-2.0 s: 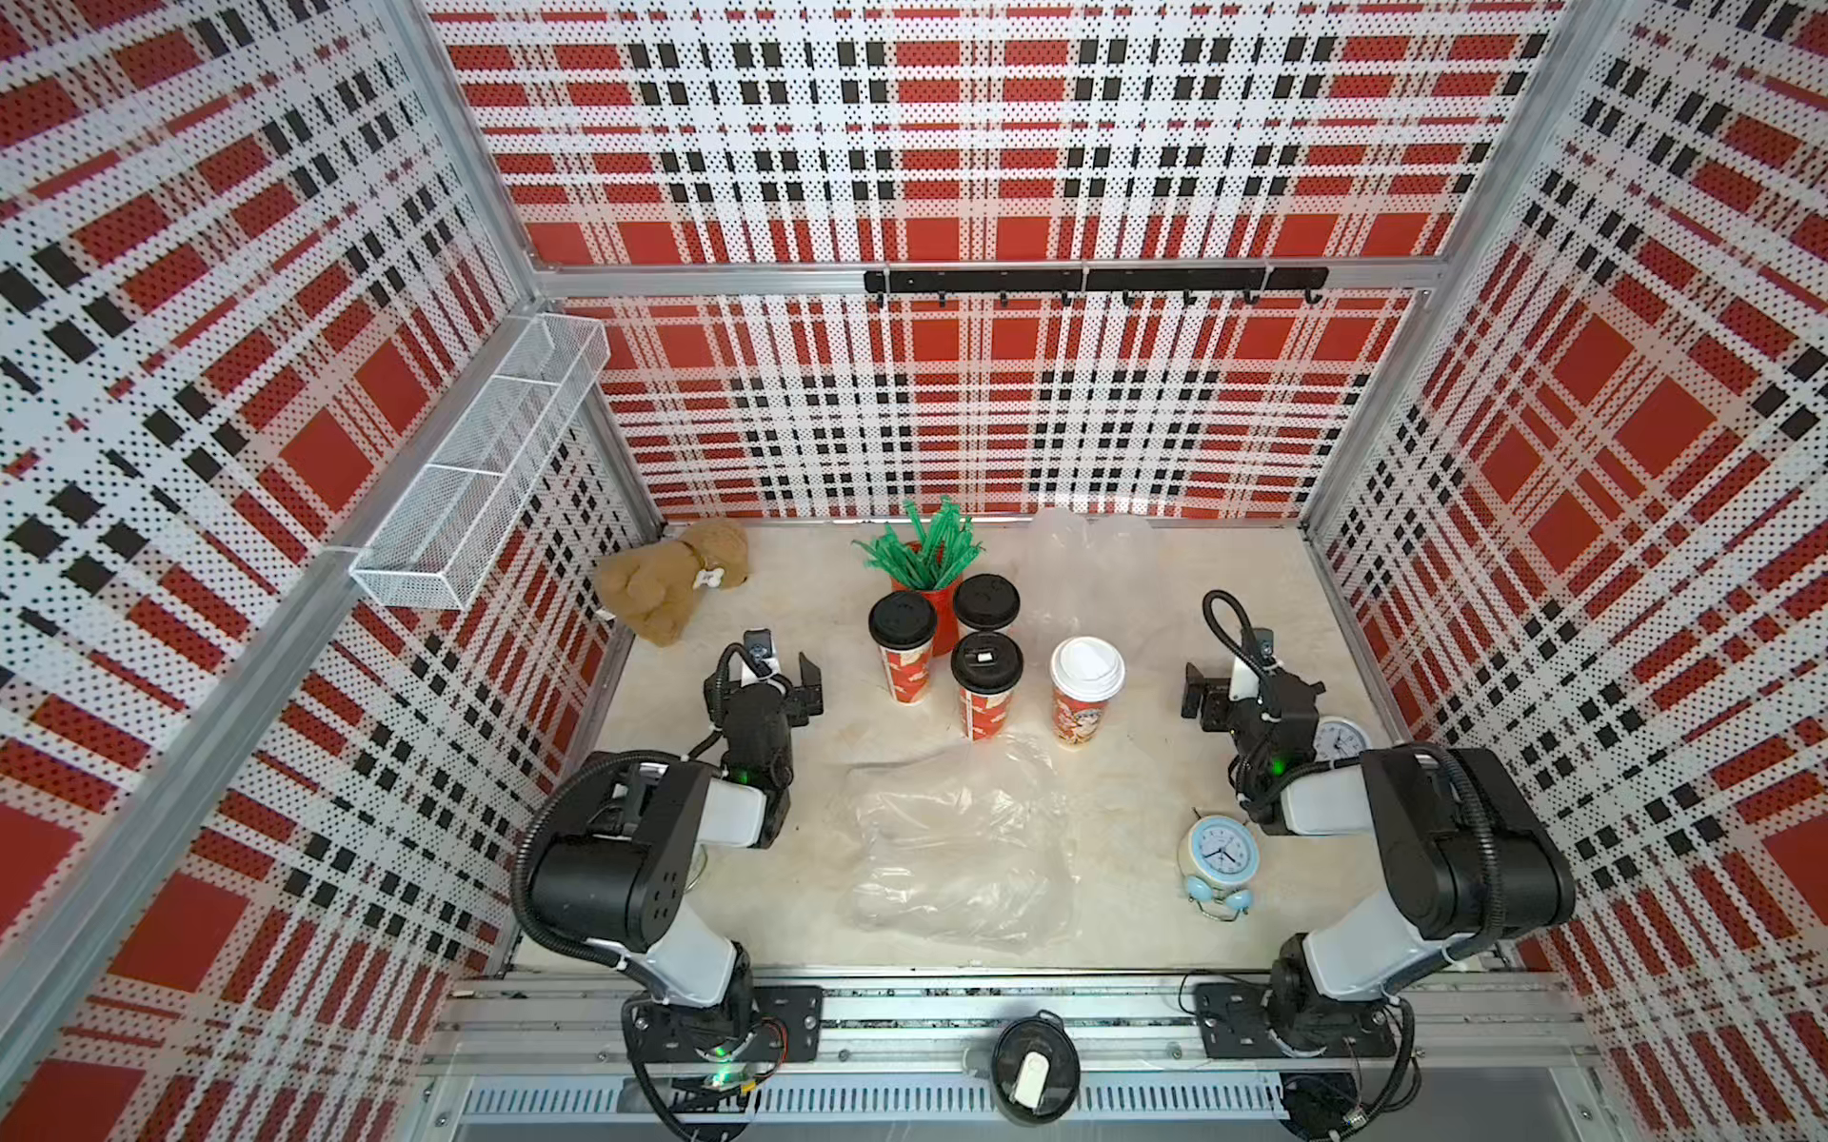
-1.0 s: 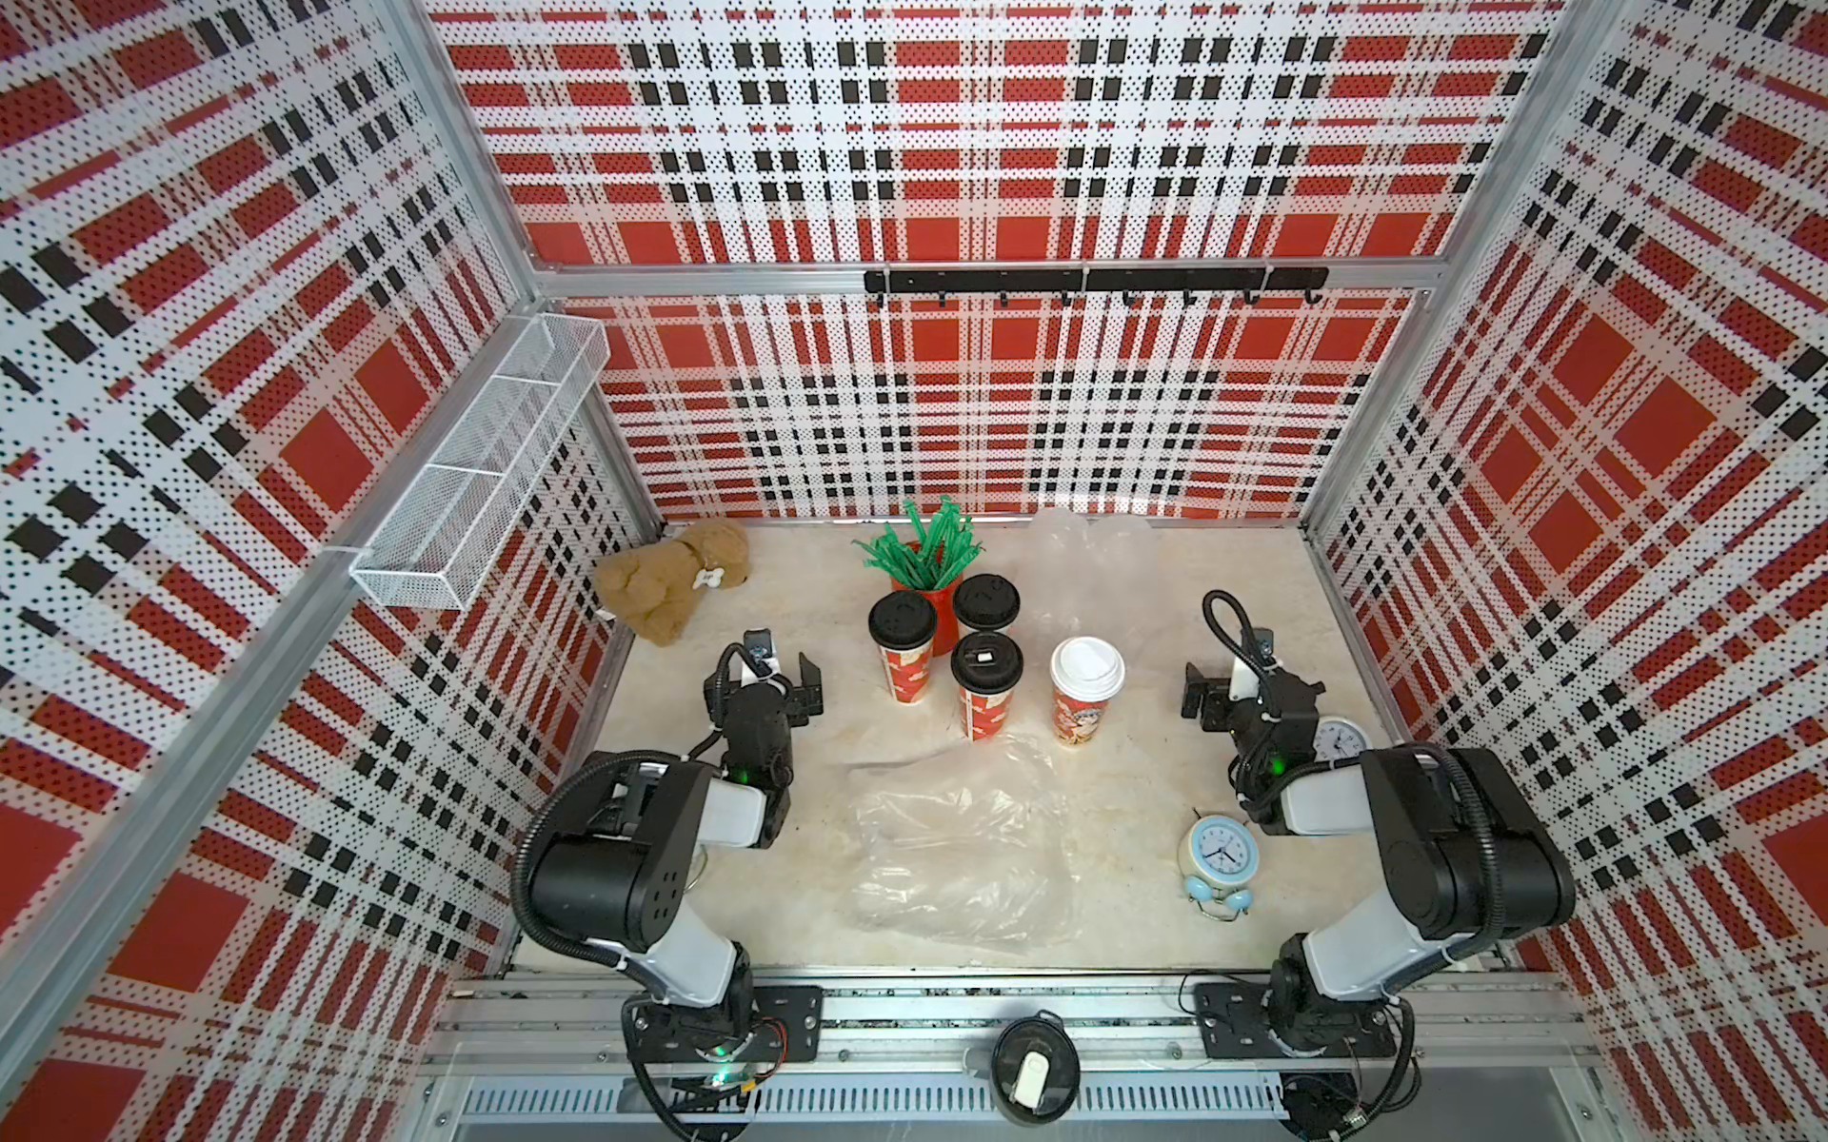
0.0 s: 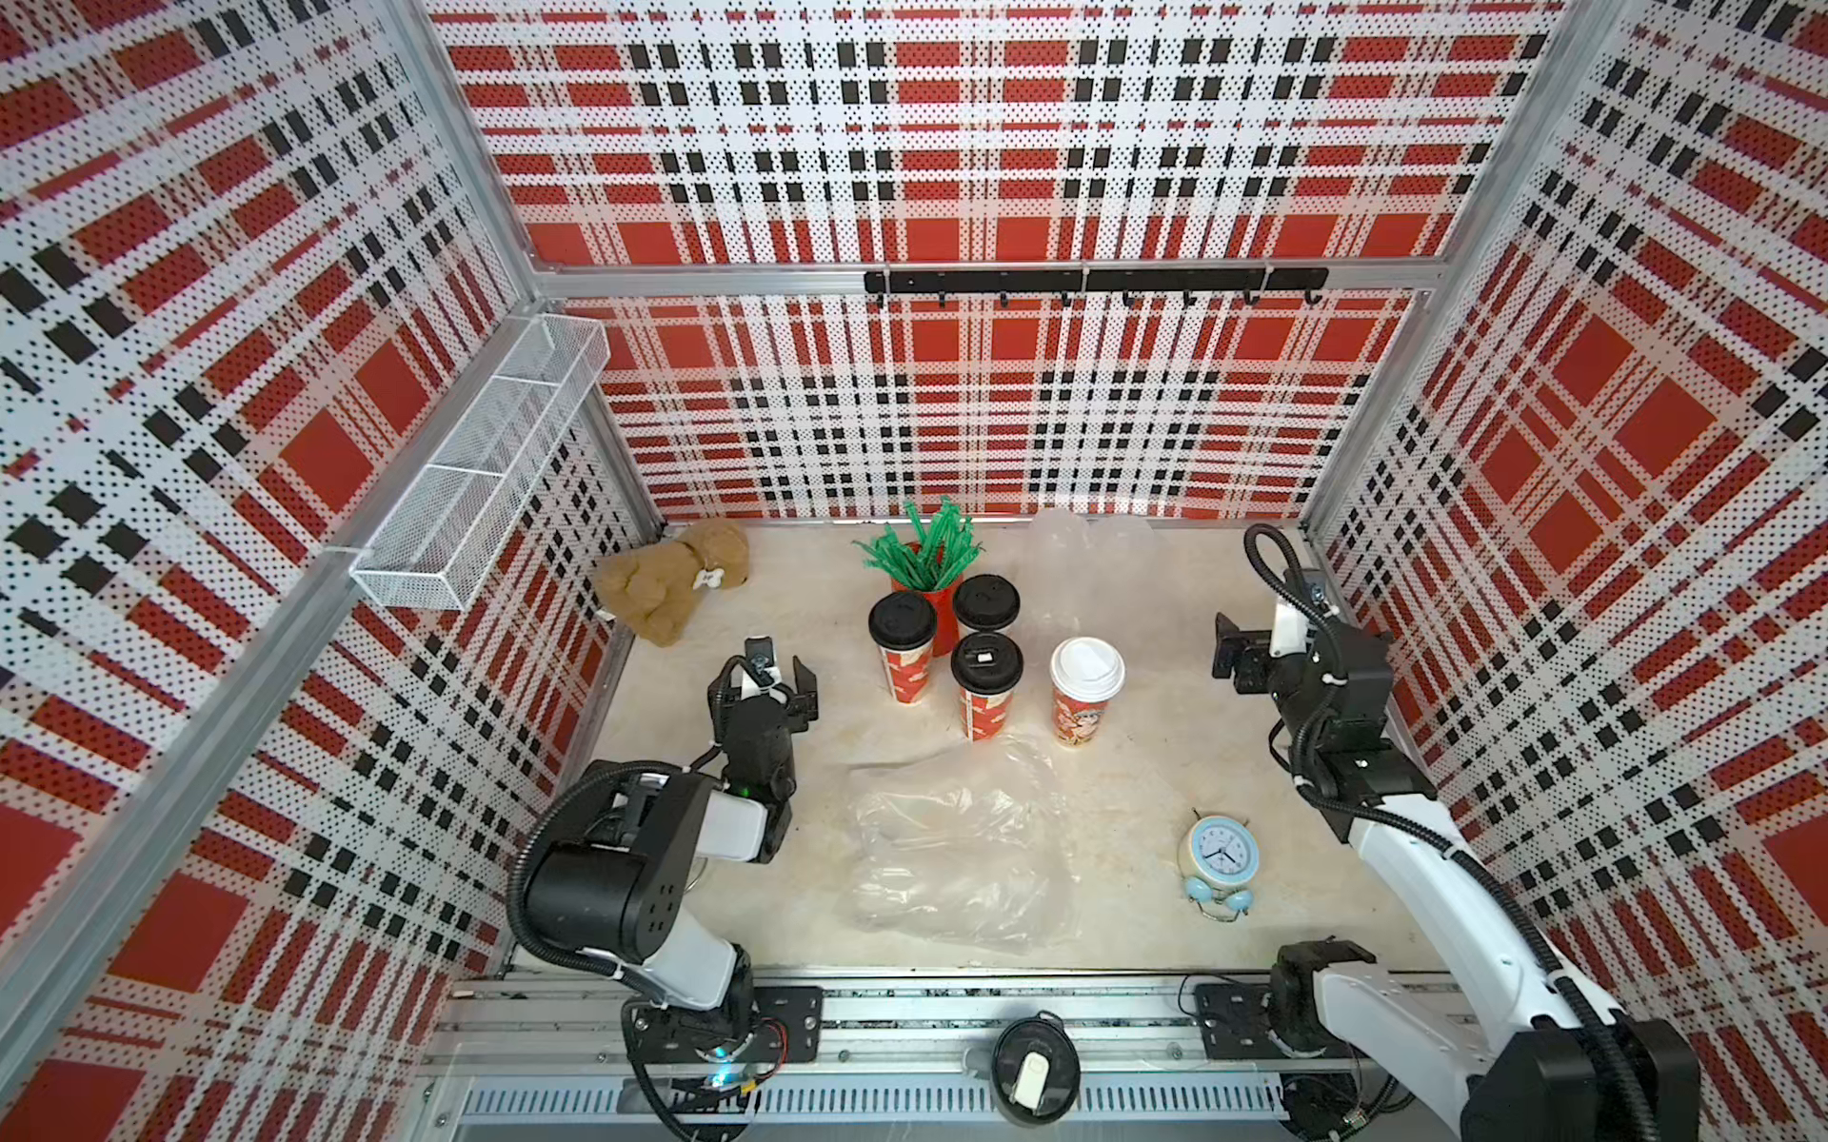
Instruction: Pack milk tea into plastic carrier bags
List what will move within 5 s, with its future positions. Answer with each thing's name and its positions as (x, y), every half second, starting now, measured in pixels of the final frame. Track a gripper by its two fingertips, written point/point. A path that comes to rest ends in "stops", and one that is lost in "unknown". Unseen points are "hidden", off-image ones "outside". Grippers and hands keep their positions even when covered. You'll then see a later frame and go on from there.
clear plastic carrier bag: (957, 845) (957, 845) (957, 845) (957, 845) (957, 845) (957, 845) (958, 844) (965, 840) (963, 835) (922, 827) (912, 821)
robot's left gripper: (731, 668)/(794, 661) (748, 578)/(826, 581) (1001, 686)/(1058, 718) (1052, 823)/(1098, 847) (1036, 828)/(1077, 842) (1041, 832)/(1078, 844) (1048, 839)/(1072, 847) (1062, 835)/(1063, 835) (1058, 803)/(1060, 804) (993, 768)/(994, 769) (982, 764)/(983, 765)
robot's right gripper: (1217, 617)/(1295, 614) (1209, 623)/(1282, 621) (1215, 606)/(1284, 611) (1228, 619)/(1295, 631) (1241, 629)/(1311, 644) (1241, 638)/(1312, 653) (1242, 642)/(1313, 657) (1244, 643)/(1313, 659) (1209, 650)/(1276, 656) (1100, 653)/(1172, 632) (1073, 653)/(1141, 624)

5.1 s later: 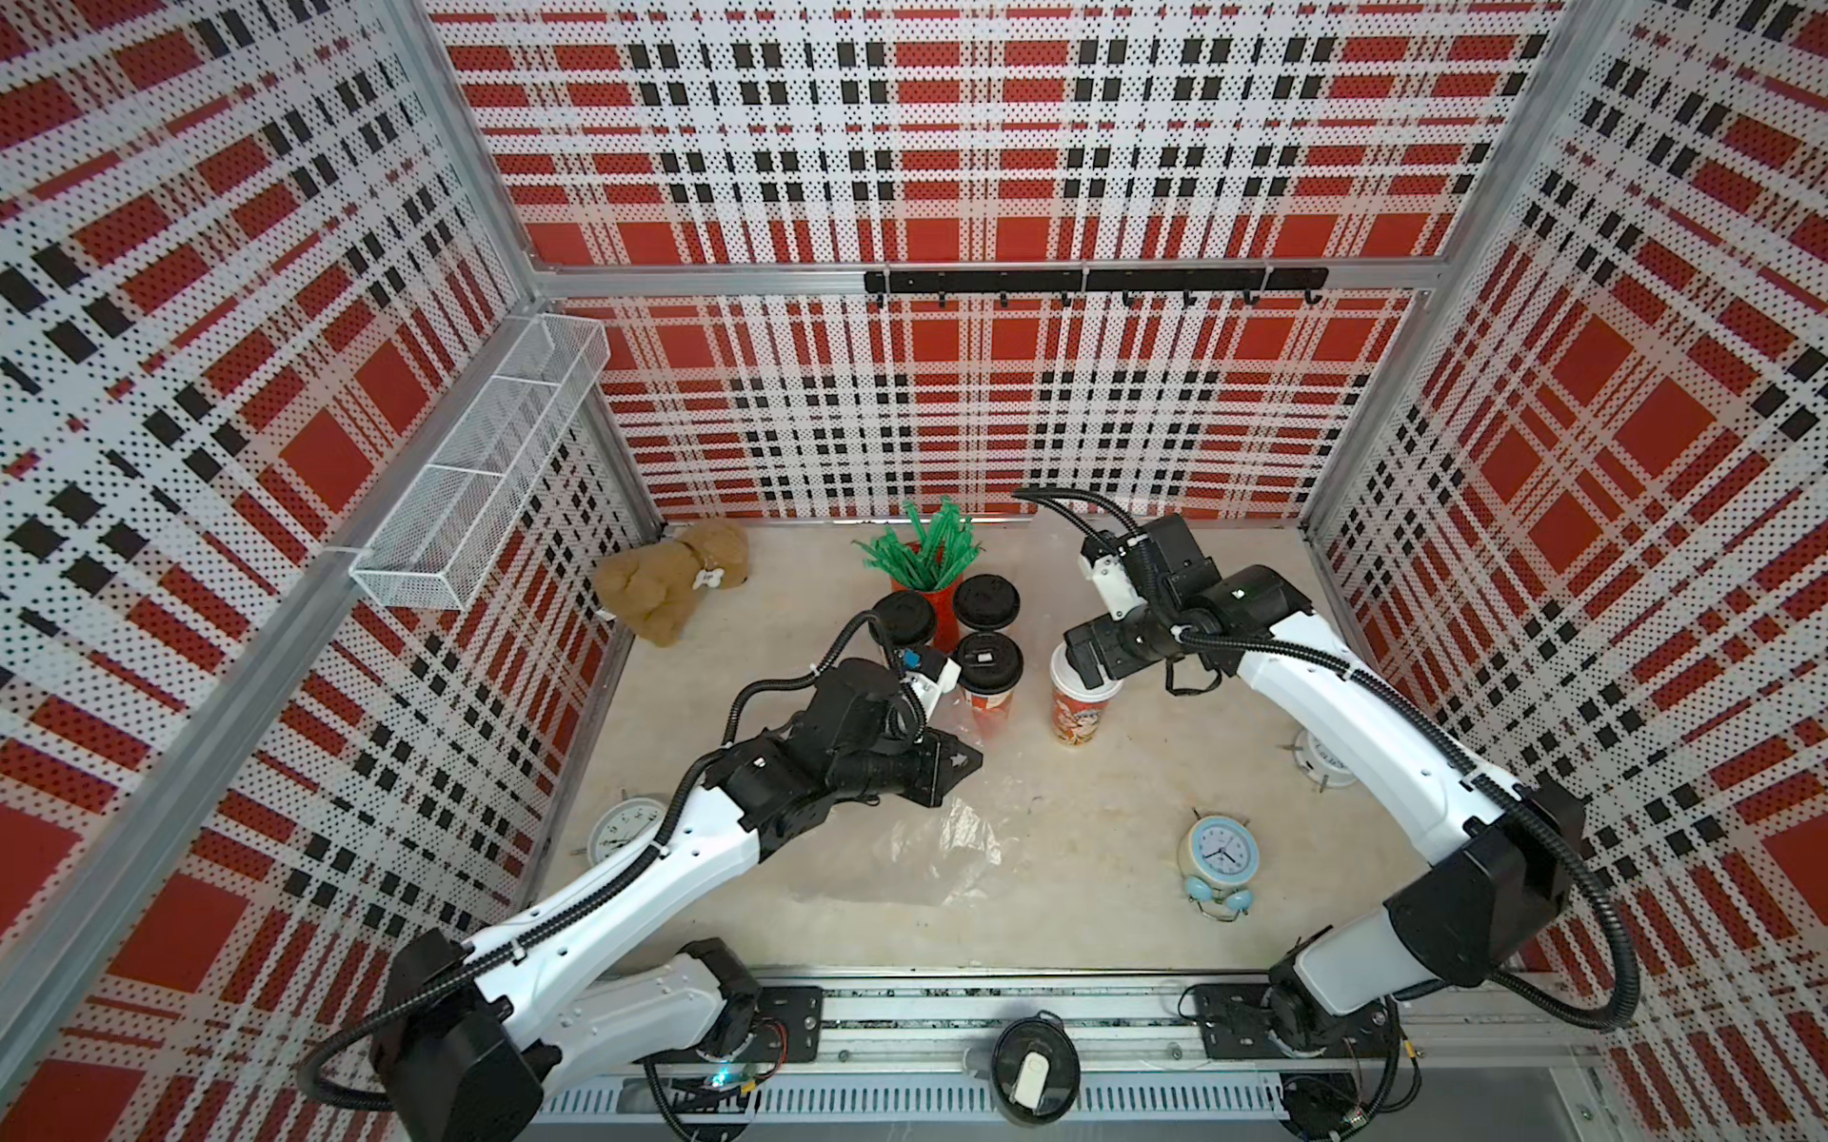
red milk tea cup with white lid: (1083, 691) (1083, 691) (1083, 691) (1081, 691) (1083, 677) (1090, 665) (1098, 660) (1075, 692) (1044, 733) (1015, 768) (993, 781)
robot's left gripper: (979, 761)/(980, 761) (973, 760)/(974, 761) (972, 761)/(973, 761) (968, 755)/(968, 756) (963, 744)/(964, 744) (967, 735)/(968, 735) (985, 728)/(986, 728) (981, 712)/(983, 712) (966, 713)/(967, 713) (960, 715)/(961, 715) (953, 719)/(953, 719)
robot's right gripper: (1069, 658)/(1137, 629) (1060, 672)/(1124, 640) (1061, 675)/(1114, 648) (1062, 675)/(1105, 653) (1064, 672)/(1108, 650) (1101, 644)/(1150, 621) (1124, 644)/(1171, 621) (1109, 685)/(1148, 664) (1078, 716)/(1113, 695) (1049, 742)/(1084, 721) (1013, 761)/(1047, 744)

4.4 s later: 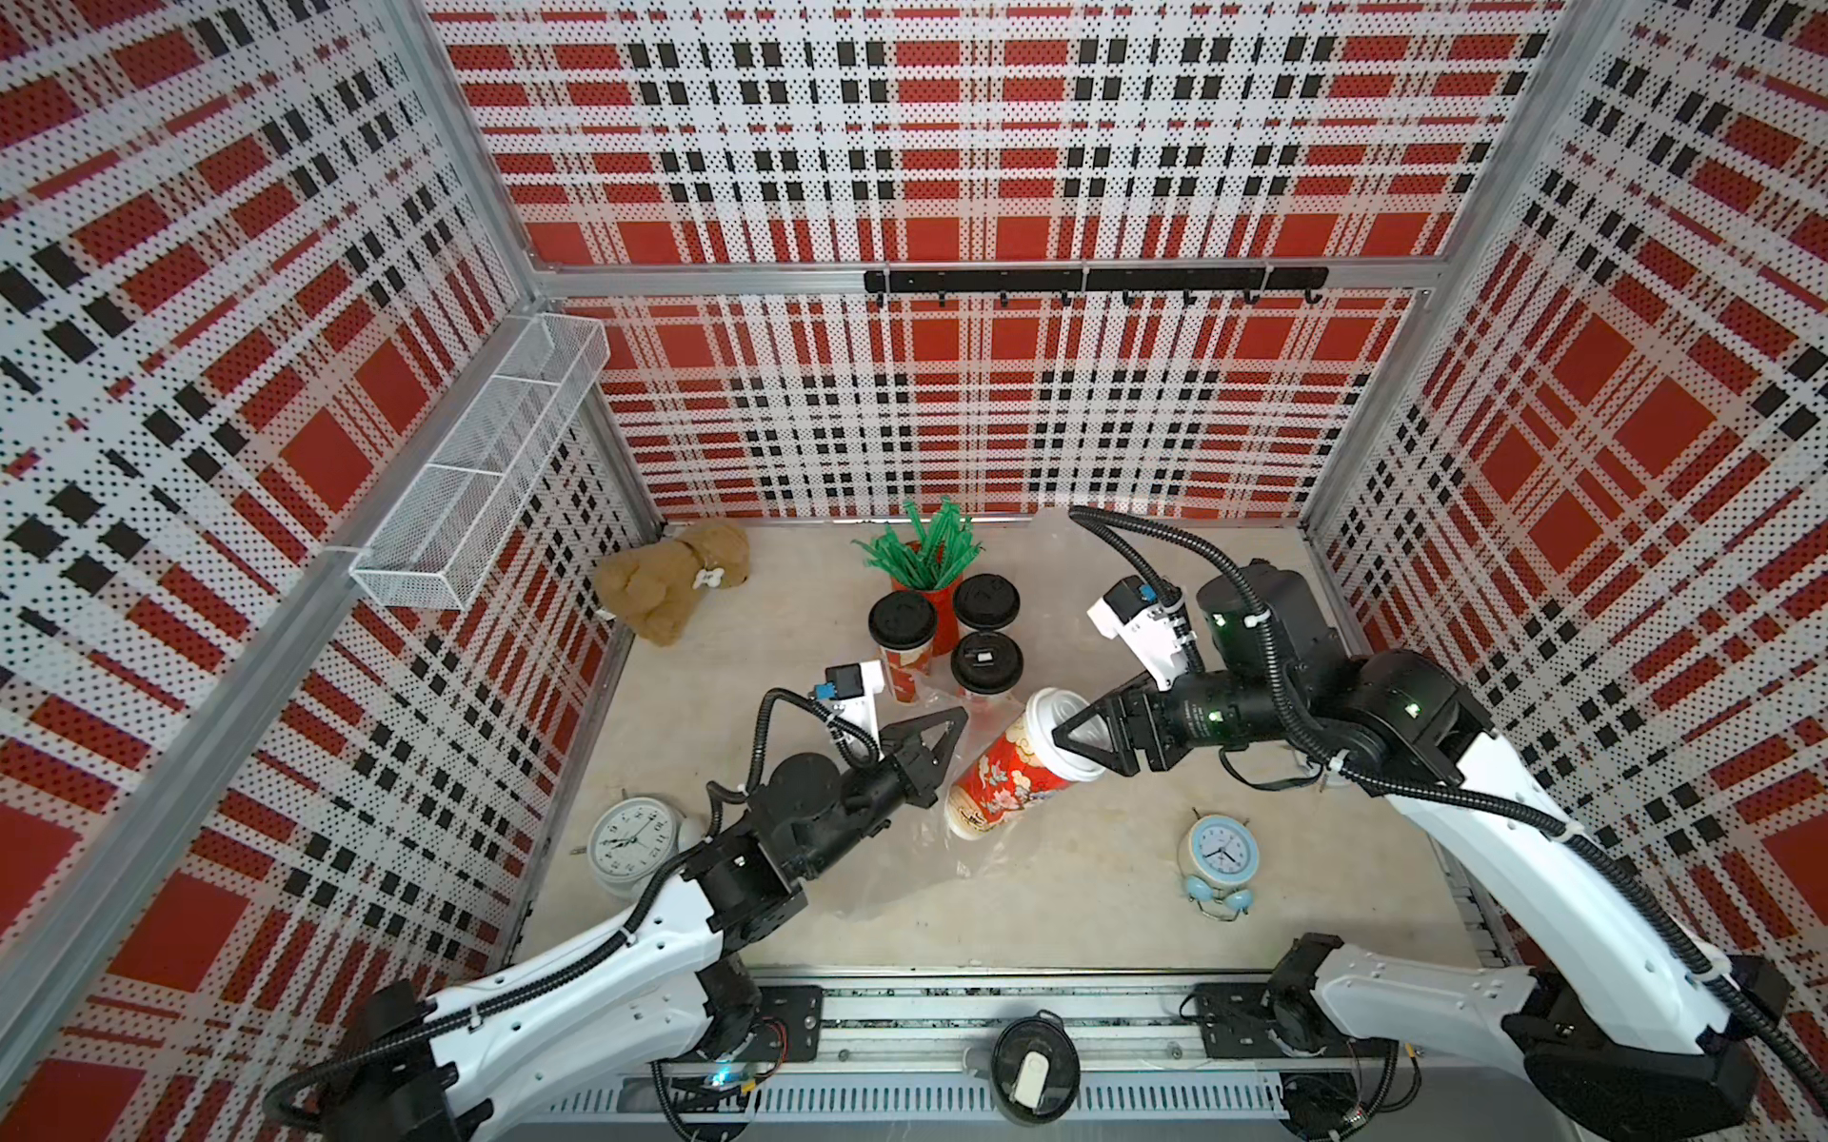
clear plastic carrier bag: (928, 808) (928, 806) (928, 803) (928, 799) (925, 802) (923, 805) (939, 810) (969, 817) stops
red milk tea cup with white lid: (1020, 765) (997, 778) (974, 791) (954, 794) (934, 817) (928, 828) (948, 842) (991, 853) stops
robot's left gripper: (963, 713)/(963, 713) (953, 720)/(954, 720) (947, 724)/(948, 724) (934, 718)/(935, 718) (928, 715)/(929, 715) (925, 713)/(926, 713) (914, 723)/(915, 723) (899, 748)/(900, 749) (906, 763)/(907, 763) stops
robot's right gripper: (1055, 738)/(1089, 717) (1020, 756)/(1055, 739) (990, 775)/(1024, 763) (962, 783)/(994, 774) (932, 801)/(966, 793) (923, 807)/(958, 801) (960, 811)/(1005, 799) (975, 831)/(1026, 806) (970, 841)/(1036, 803) (972, 835)/(1044, 789) (981, 744)/(1048, 705)

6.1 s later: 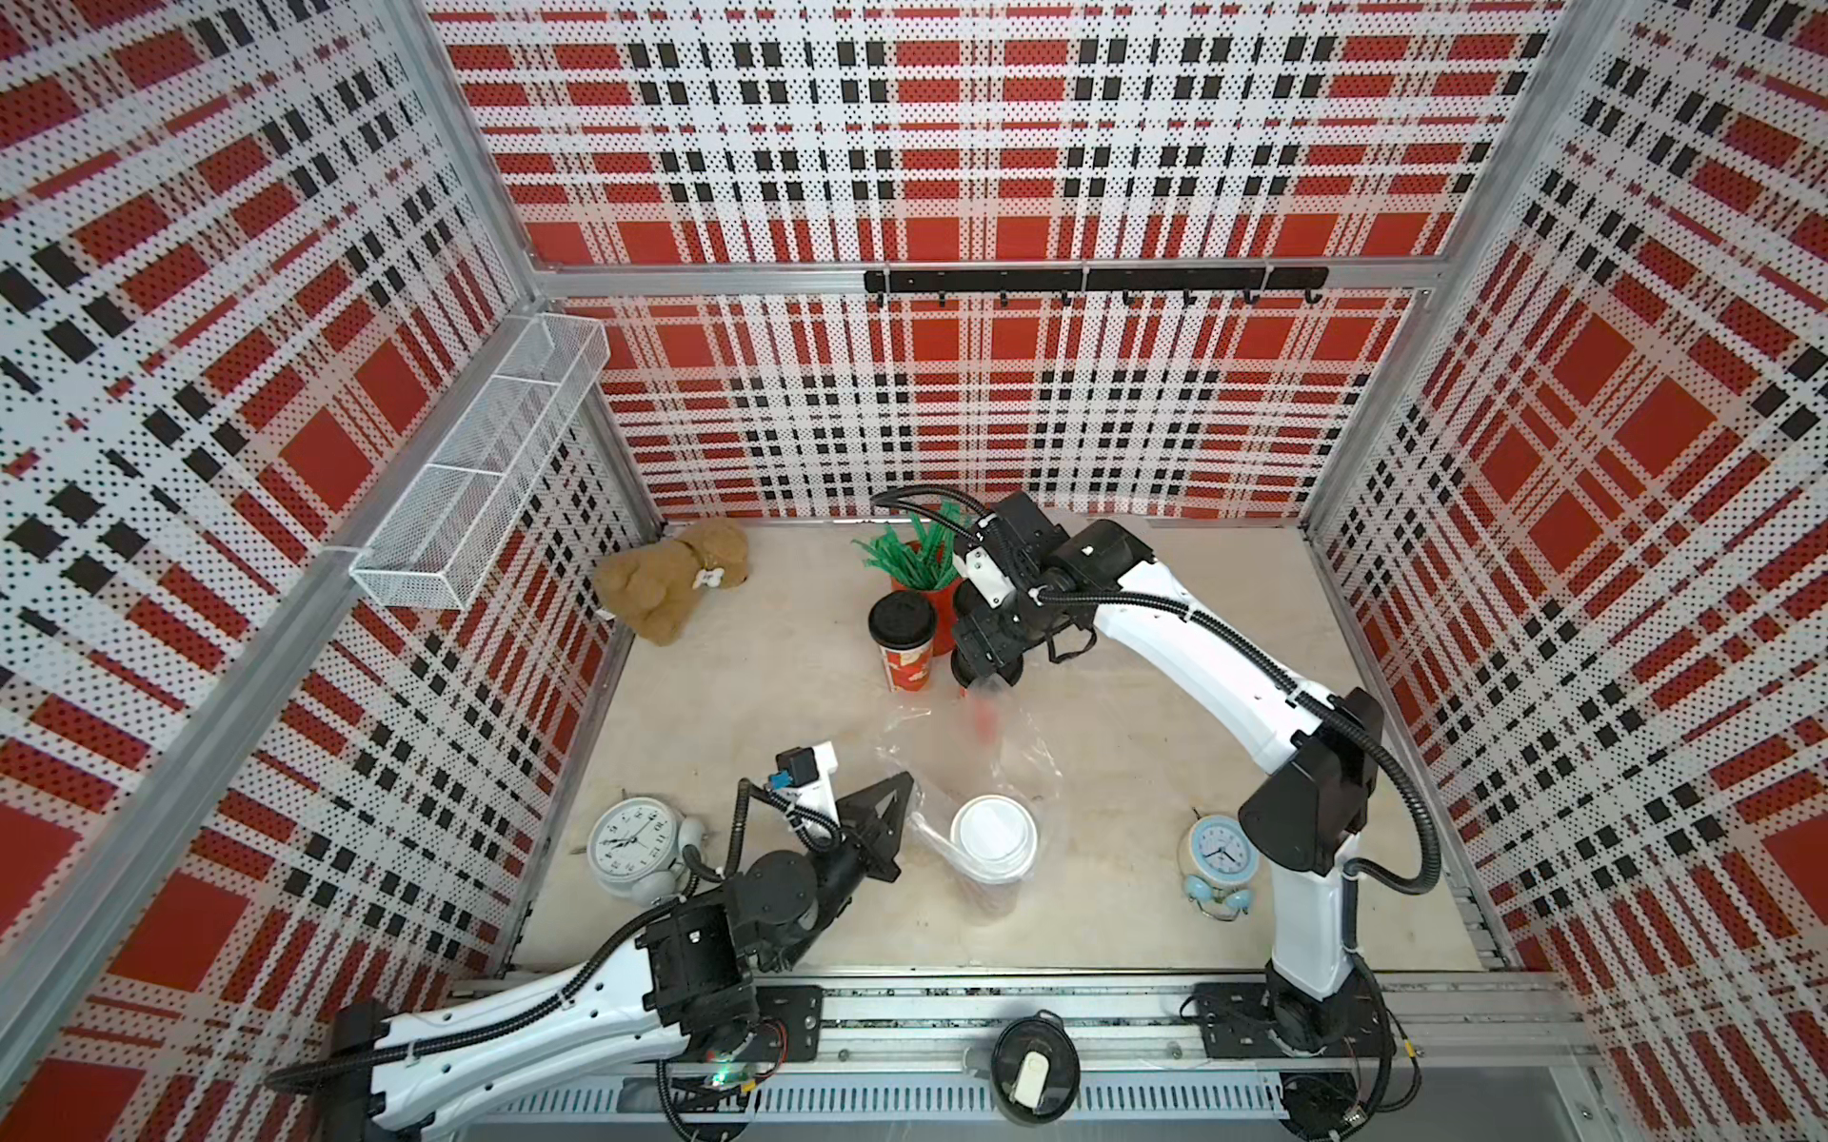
red milk tea cup with black lid: (985, 685) (985, 685) (985, 685) (985, 685) (988, 675) (996, 646) (1007, 613) (1011, 623) (994, 685) (982, 699) (971, 722)
robot's right gripper: (963, 659)/(1021, 625) (968, 664)/(1023, 630) (967, 668)/(1016, 635) (969, 666)/(1009, 639) (971, 664)/(1009, 637) (982, 630)/(1023, 603) (1009, 593)/(1055, 563) (1026, 610)/(1070, 575) (1010, 678)/(1048, 644) (987, 684)/(1027, 651) (960, 711)/(999, 673)

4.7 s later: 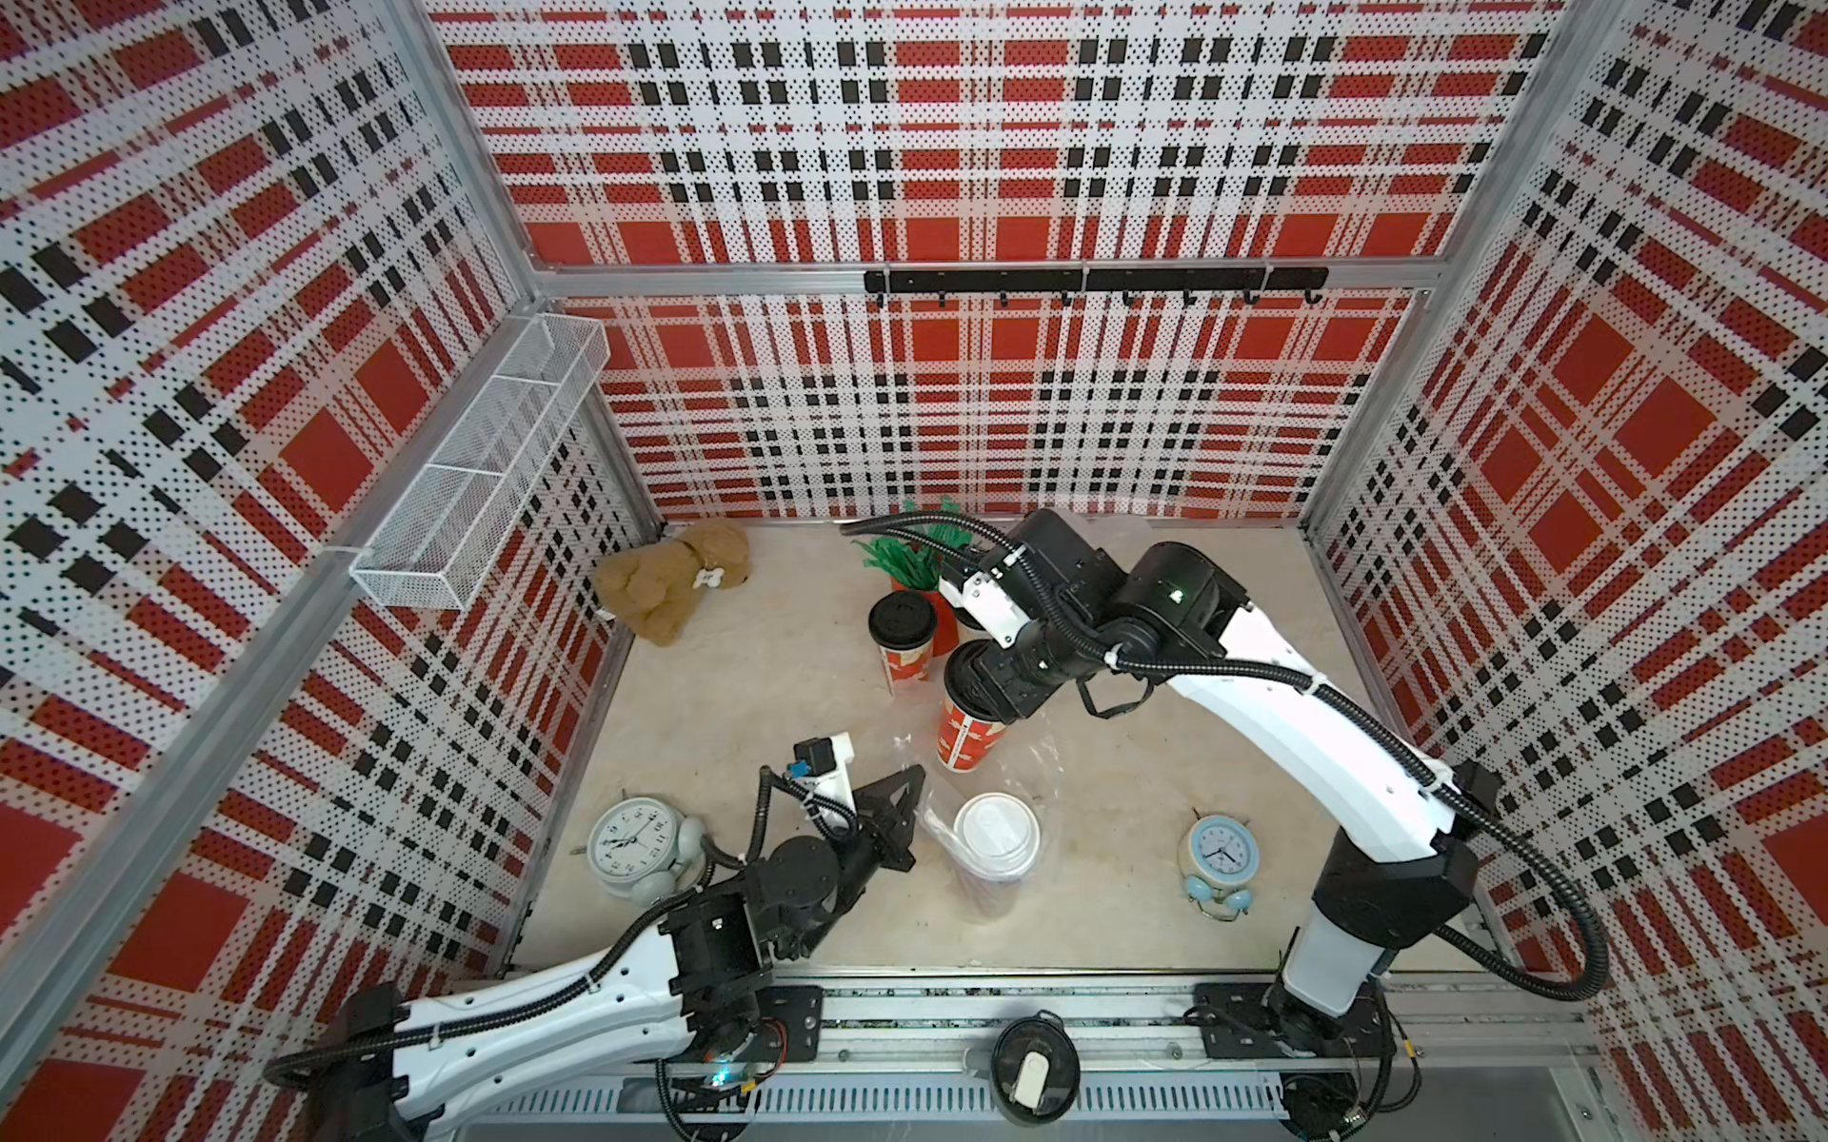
red milk tea cup with black lid: (977, 705) (971, 734) (968, 757) stops
robot's right gripper: (969, 693)/(1010, 657) (960, 723)/(998, 685) (954, 746)/(990, 711) (940, 761)/(994, 714) (929, 712)/(989, 655) (965, 555)/(995, 538) (911, 554)/(930, 542) stops

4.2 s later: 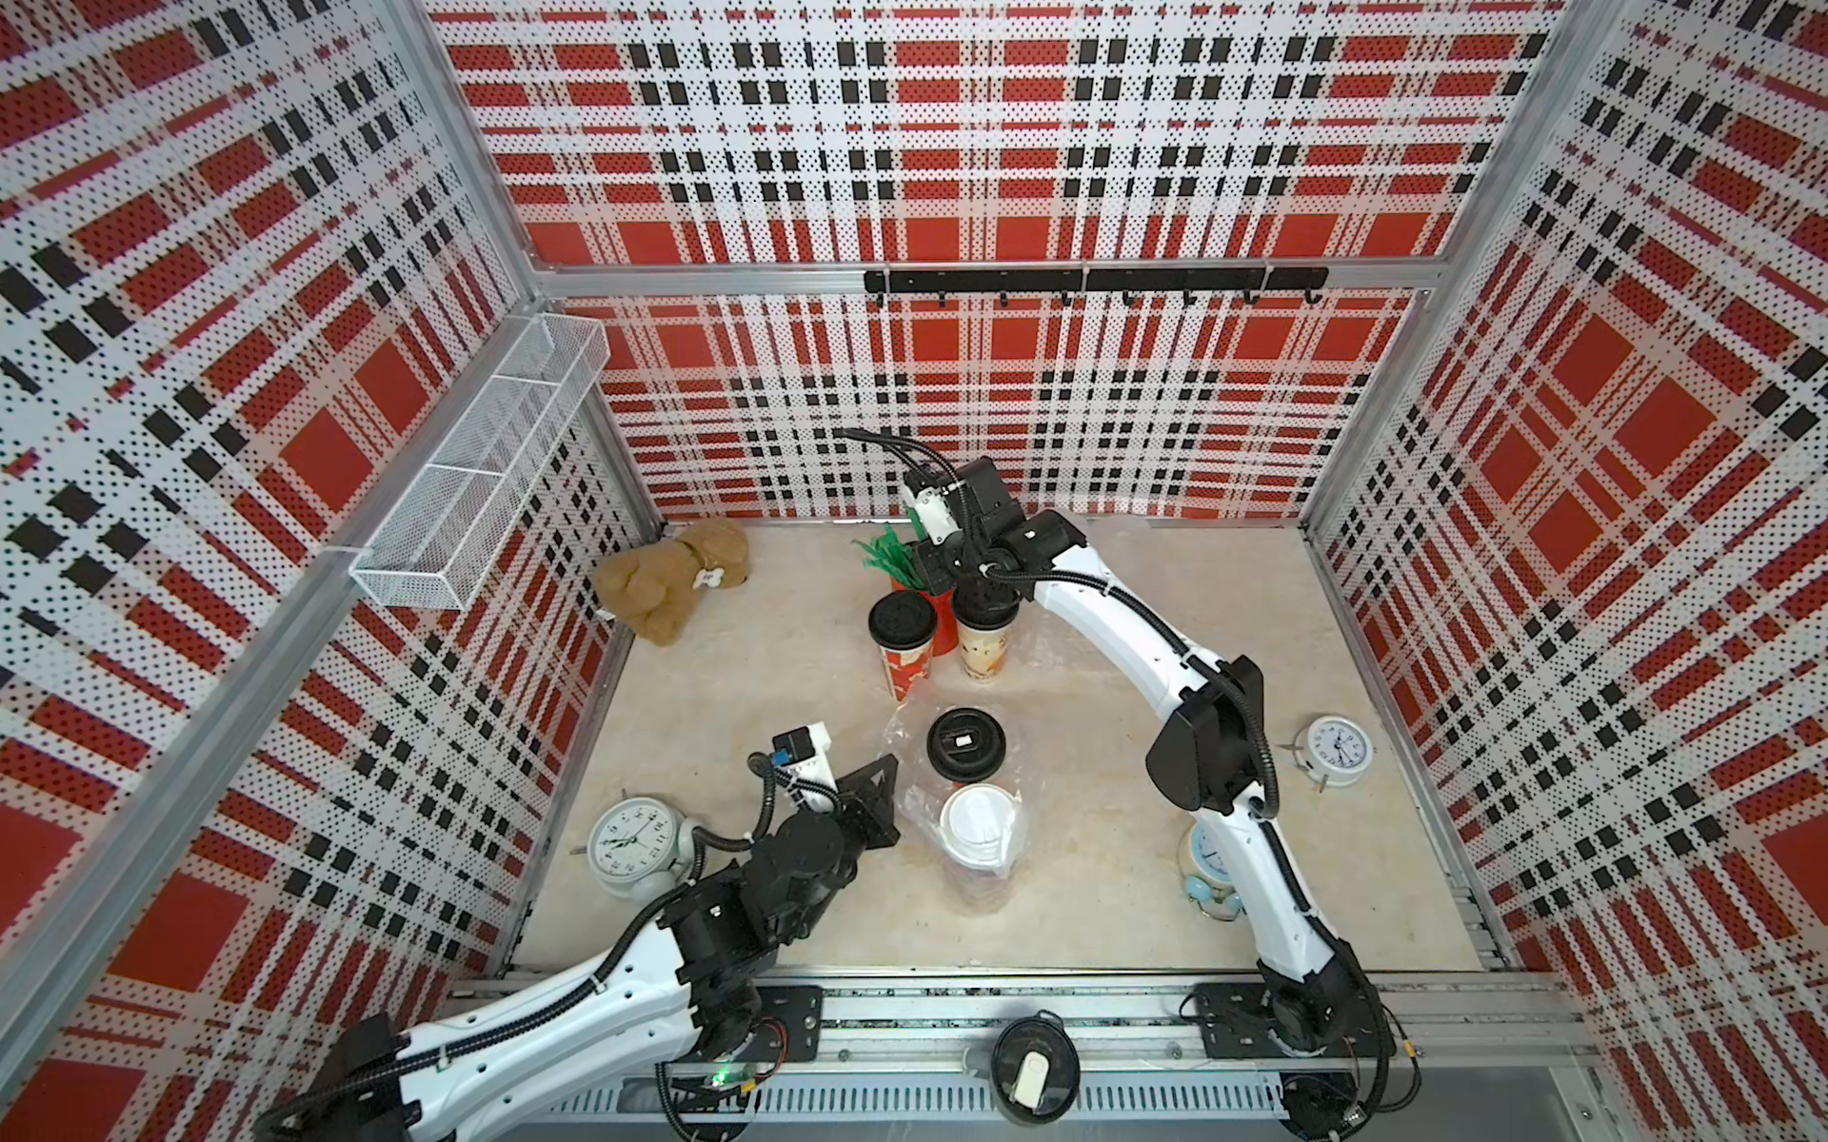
green wrapped straw: (931, 562) (931, 561) (931, 560) (947, 590) (962, 621) (969, 649) (964, 673) (960, 697) (943, 709) stops
robot's right gripper: (911, 562)/(925, 555) (918, 559)/(922, 557) (928, 552)/(930, 551) (952, 514)/(954, 513) (978, 565)/(980, 563) (1019, 649)/(1021, 646) (1006, 688)/(1007, 686) (980, 677)/(981, 675) (963, 672)/(965, 670) (956, 664)/(958, 662) (948, 650)/(949, 648)

